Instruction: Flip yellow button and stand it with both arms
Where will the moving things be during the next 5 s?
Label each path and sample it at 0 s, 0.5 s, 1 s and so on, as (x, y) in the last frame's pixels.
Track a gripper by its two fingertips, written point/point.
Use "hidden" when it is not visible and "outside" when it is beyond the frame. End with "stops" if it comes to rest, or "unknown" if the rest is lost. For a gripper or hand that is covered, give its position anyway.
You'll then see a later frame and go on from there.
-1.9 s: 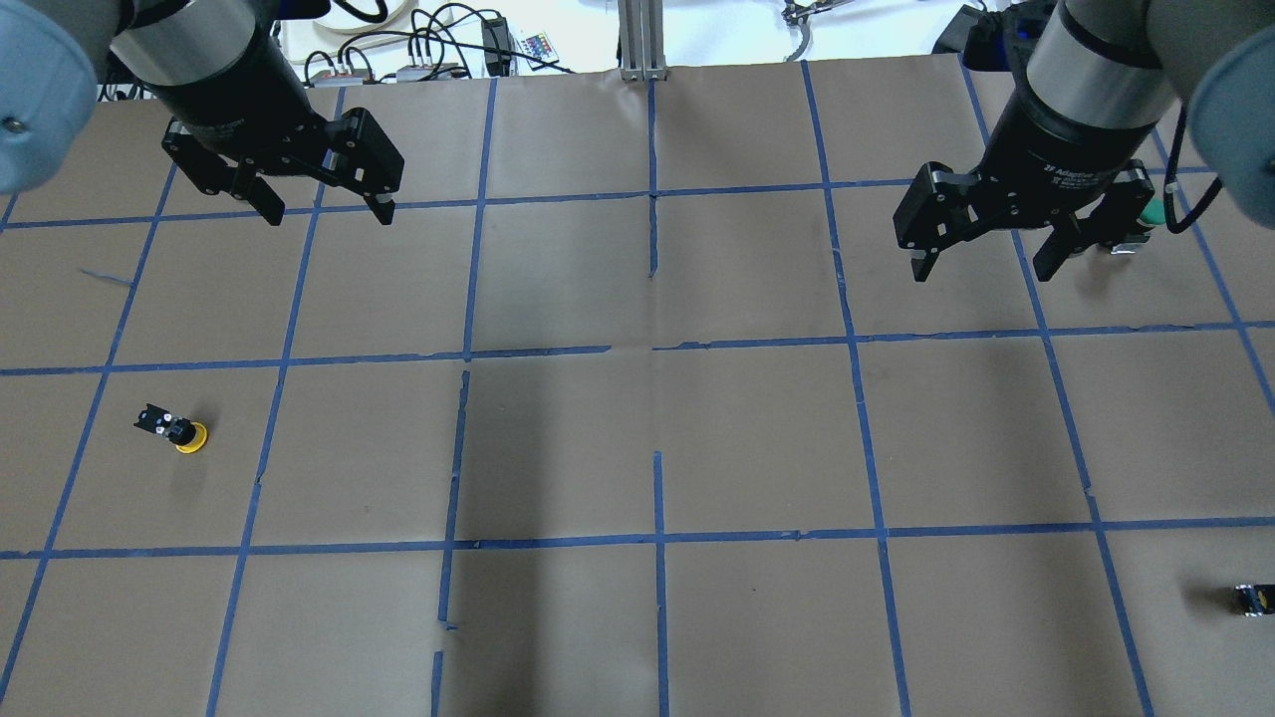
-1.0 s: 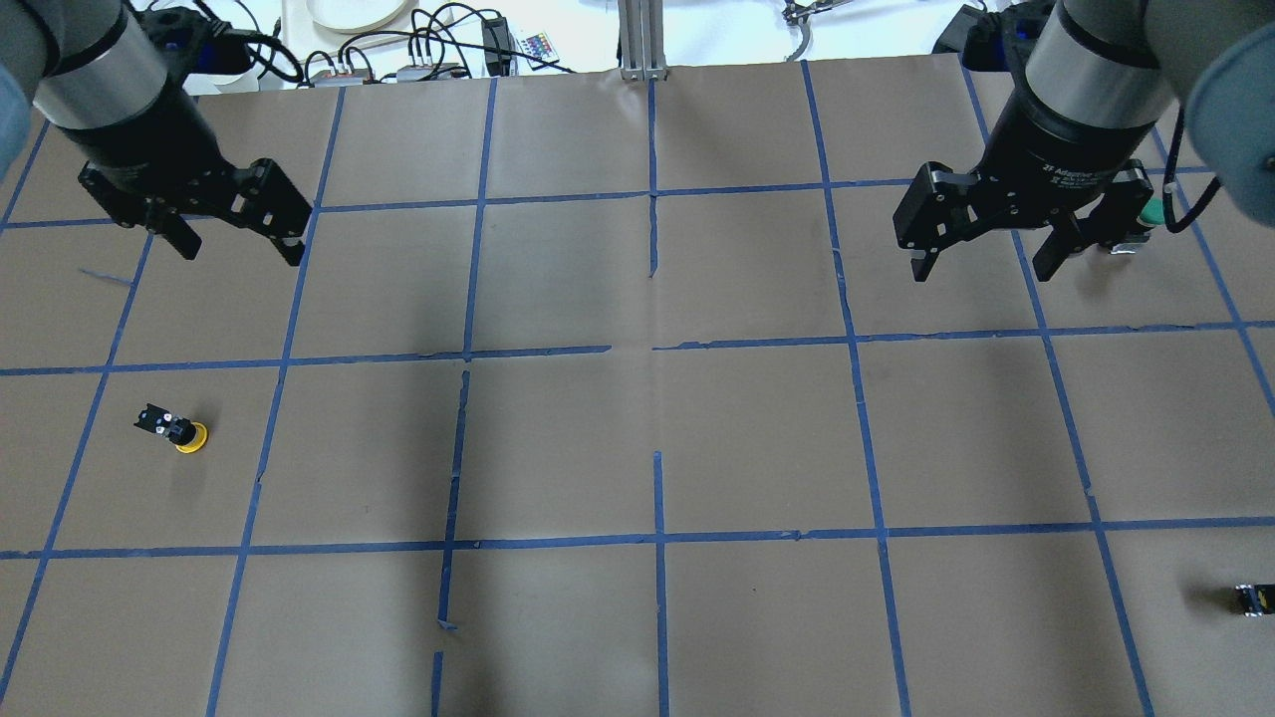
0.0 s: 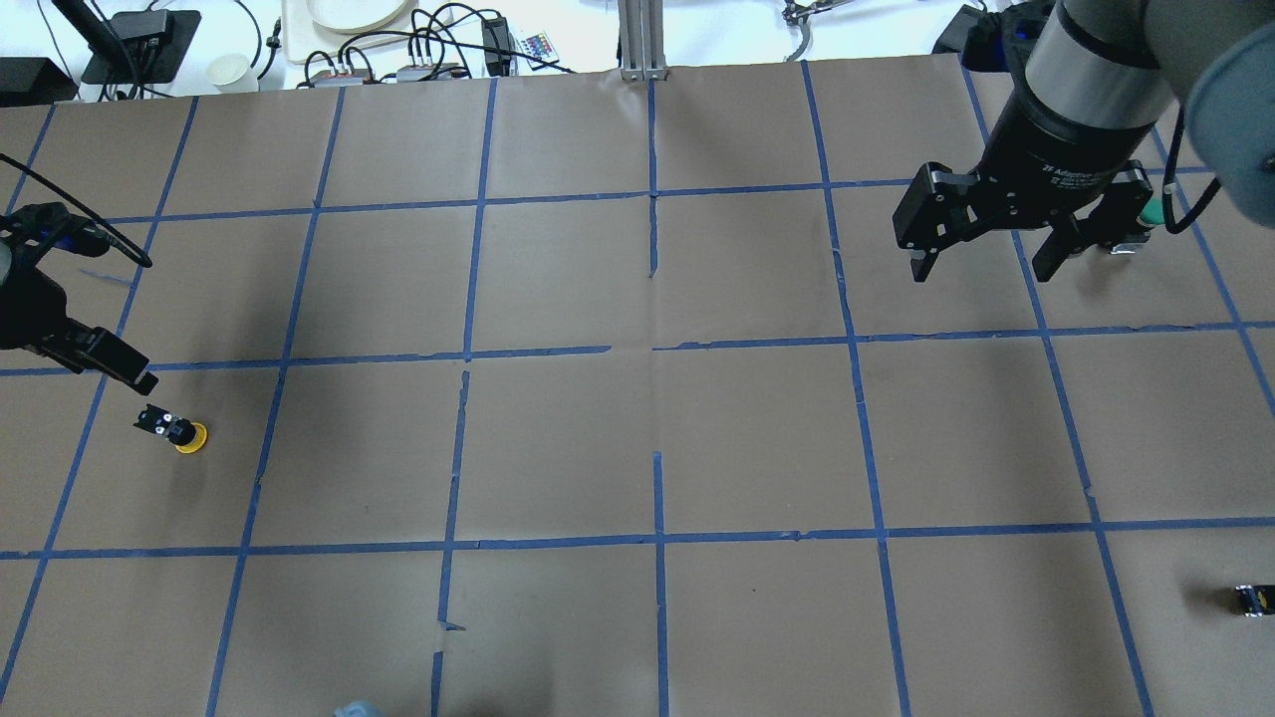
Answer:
yellow push button: (173, 428) (173, 428) (173, 428) (173, 428) (173, 428) (173, 428) (171, 420) (175, 376) (286, 300) (398, 224) (509, 131)
robot's left gripper: (82, 362)/(146, 382) (106, 391)/(162, 419) (124, 407)/(177, 435) (128, 416)/(184, 437) (133, 414)/(190, 434) (137, 419)/(185, 437) (151, 422)/(176, 431) (141, 377)/(166, 385) (206, 316)/(225, 320) (360, 251)/(369, 242) (503, 151)/(510, 129)
robot's right gripper: (919, 277)/(1030, 277) (920, 276)/(1032, 276) (923, 261)/(1034, 263) (920, 260)/(1030, 263) (926, 255)/(1037, 260) (934, 255)/(1045, 254) (927, 261)/(1037, 257) (904, 270)/(1012, 265) (896, 269)/(1004, 264) (919, 276)/(1029, 302) (894, 220)/(970, 316)

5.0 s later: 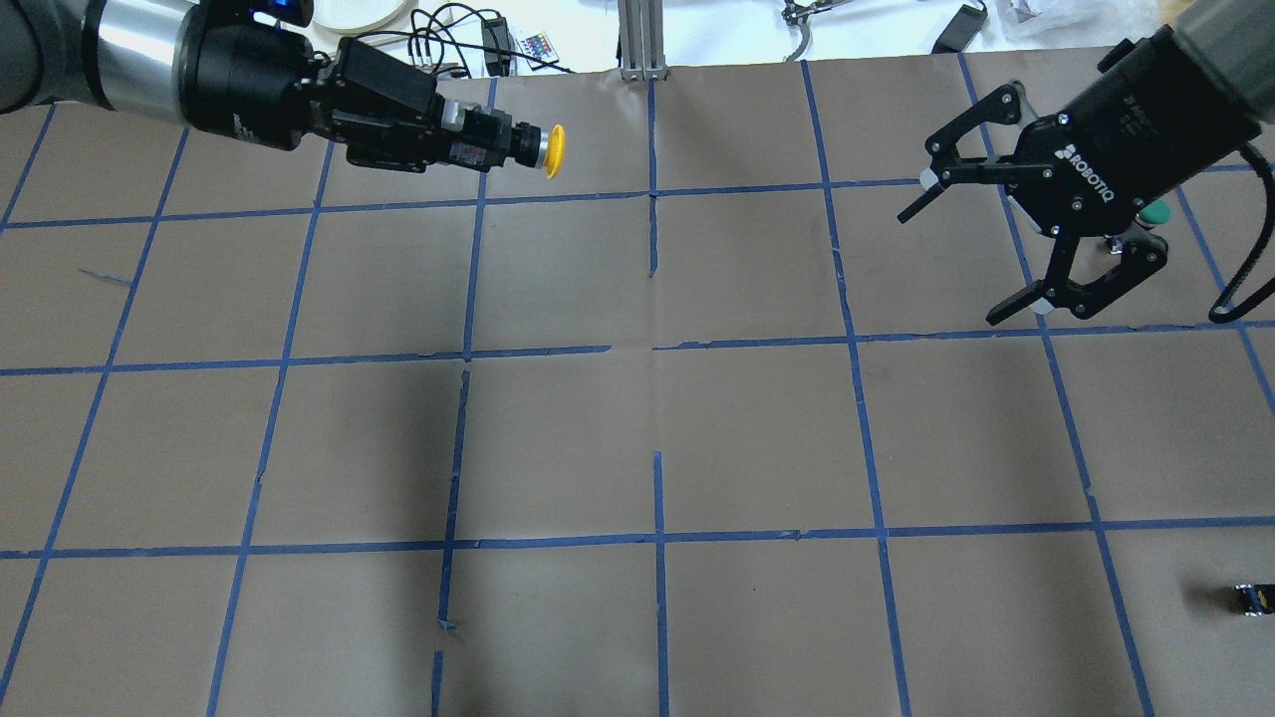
yellow push button: (504, 139) (572, 35) (598, 0) hidden hidden hidden hidden hidden hidden hidden hidden
robot's left gripper: (496, 158)/(503, 137) (559, 51)/(564, 5) (586, 16)/outside (626, 1)/outside outside outside outside outside outside (612, 21)/outside (556, 83)/outside
robot's right gripper: (899, 226)/(978, 318) (836, 118)/(868, 238) (823, 11)/(828, 121) outside/(777, 77) outside/(748, 54) outside/(691, 37) outside/(672, 29) outside/(658, 26) outside outside outside

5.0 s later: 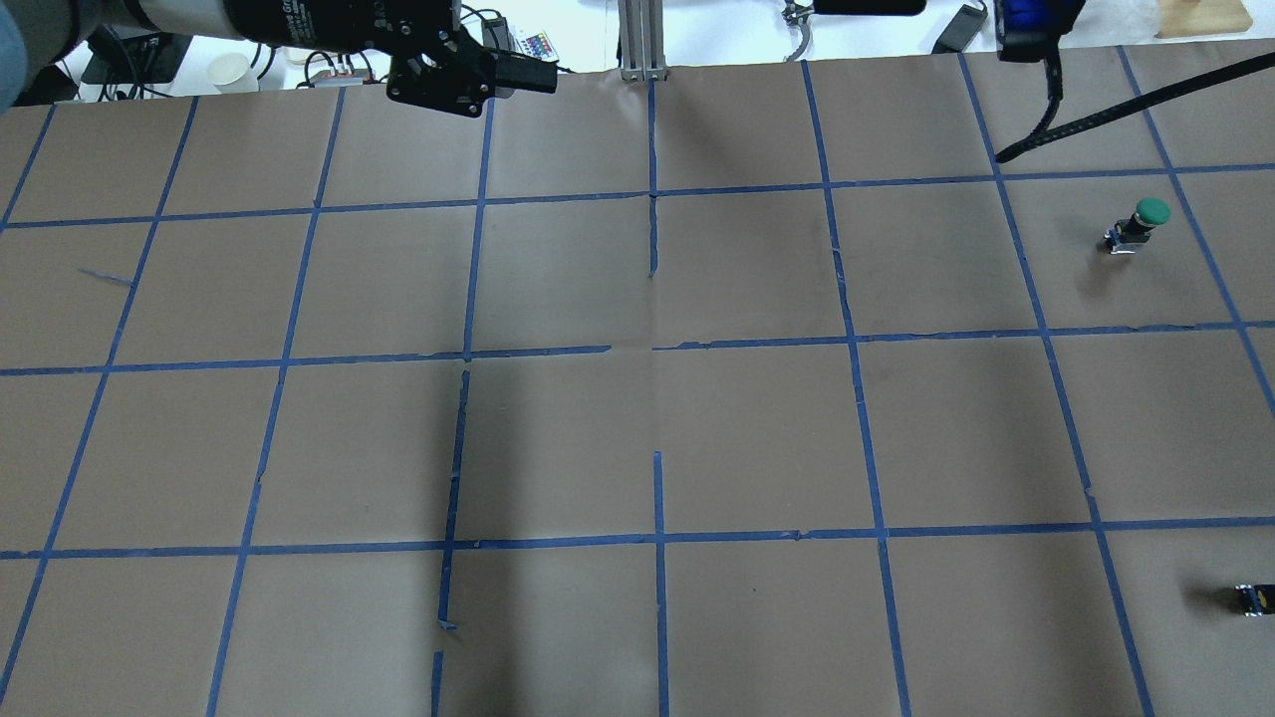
yellow push button: hidden (787, 96) (846, 179) (963, 265) (1099, 309) (1166, 337) (1183, 355) (1200, 372) (1205, 386) (1198, 390) (1191, 392)
robot's left gripper: (563, 76)/outside (477, 162)/(527, 89) (372, 216)/(449, 205) (293, 240)/(387, 256) (280, 263)/(379, 269) (284, 250)/(384, 251) (284, 251)/(385, 243) stops
robot's right gripper: outside (783, 25)/(786, 74) (831, 150)/(852, 191) (950, 267)/(988, 277) (1085, 304)/(1113, 293) (1173, 336)/(1187, 311) (1198, 368)/(1200, 339) (1194, 388)/(1190, 359) (1198, 402)/(1193, 373) (1192, 404)/(1187, 376) (1188, 408)/(1182, 377)

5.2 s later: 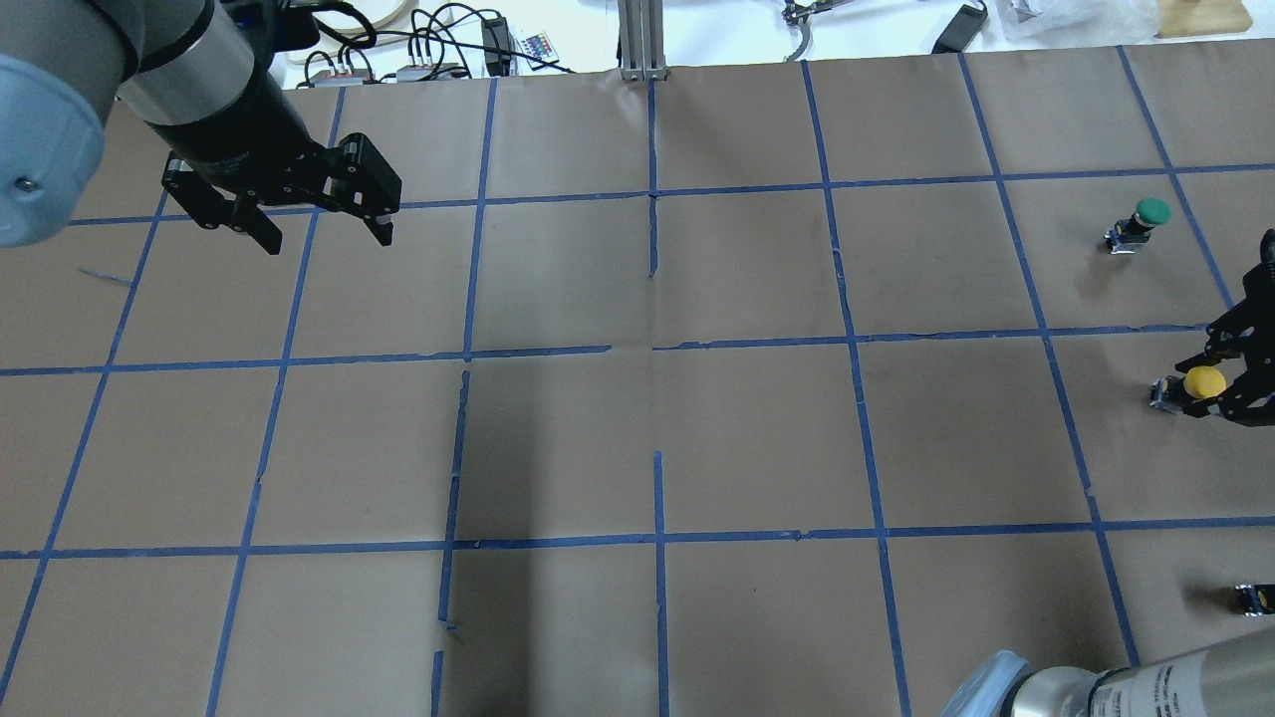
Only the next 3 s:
robot's left gripper: (282, 245)/(383, 237) (282, 244)/(383, 236) (280, 243)/(382, 235) (269, 219)/(373, 211) (261, 204)/(366, 196) (261, 192)/(365, 183) (278, 208)/(382, 200)
robot's right gripper: (1189, 411)/(1183, 373) (1212, 407)/(1204, 345) (1255, 352)/(1265, 288) (1203, 320)/(1272, 284) (1129, 289)/(1234, 309) (1007, 280)/(1121, 310) (914, 310)/(1031, 327)

